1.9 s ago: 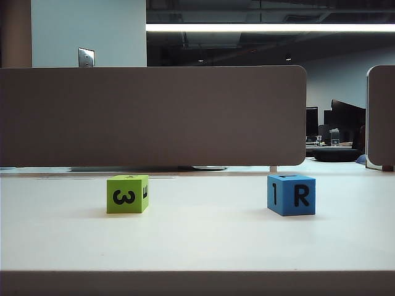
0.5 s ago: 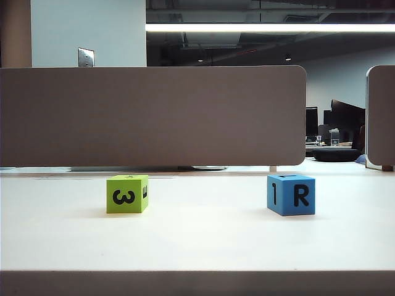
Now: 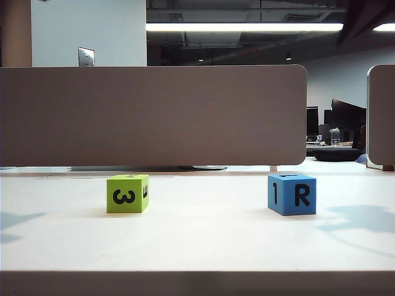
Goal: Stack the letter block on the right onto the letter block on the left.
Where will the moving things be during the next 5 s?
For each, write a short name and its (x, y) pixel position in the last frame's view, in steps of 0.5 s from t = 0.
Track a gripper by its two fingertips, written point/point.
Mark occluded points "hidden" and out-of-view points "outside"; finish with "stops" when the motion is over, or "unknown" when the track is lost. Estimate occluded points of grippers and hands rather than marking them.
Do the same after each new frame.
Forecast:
blue letter block: (291, 195) (291, 195) (291, 195) (289, 188) (224, 129) (161, 130) (135, 153) (128, 161) stops
robot's left gripper: (75, 7)/(75, 7) (91, 25)/(91, 25) outside outside outside outside outside outside outside outside outside
robot's right gripper: (359, 33)/(359, 33) (277, 112)/(325, 109) (261, 159)/(307, 154) (267, 190)/(300, 186) (220, 107)/(246, 110) (132, 103)/(162, 107) (119, 147)/(151, 152) (105, 155)/(154, 160) (108, 109)/(156, 121) (217, 96)/(217, 96) outside

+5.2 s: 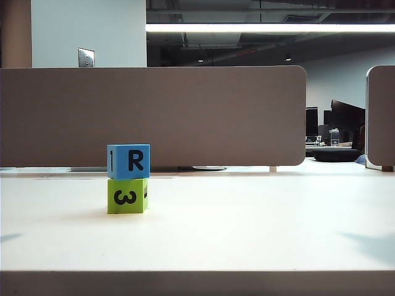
robot's left gripper: outside outside (19, 105)/(19, 105) (34, 143)/(34, 143) (31, 154)/(31, 154) (32, 150)/(32, 150) (31, 155)/(31, 155) (31, 156)/(31, 156) (31, 156)/(31, 156) (31, 156)/(31, 156) outside

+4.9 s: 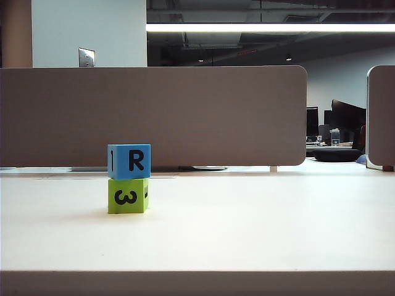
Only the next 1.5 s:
robot's left gripper: (11, 156)/(11, 156) outside outside outside

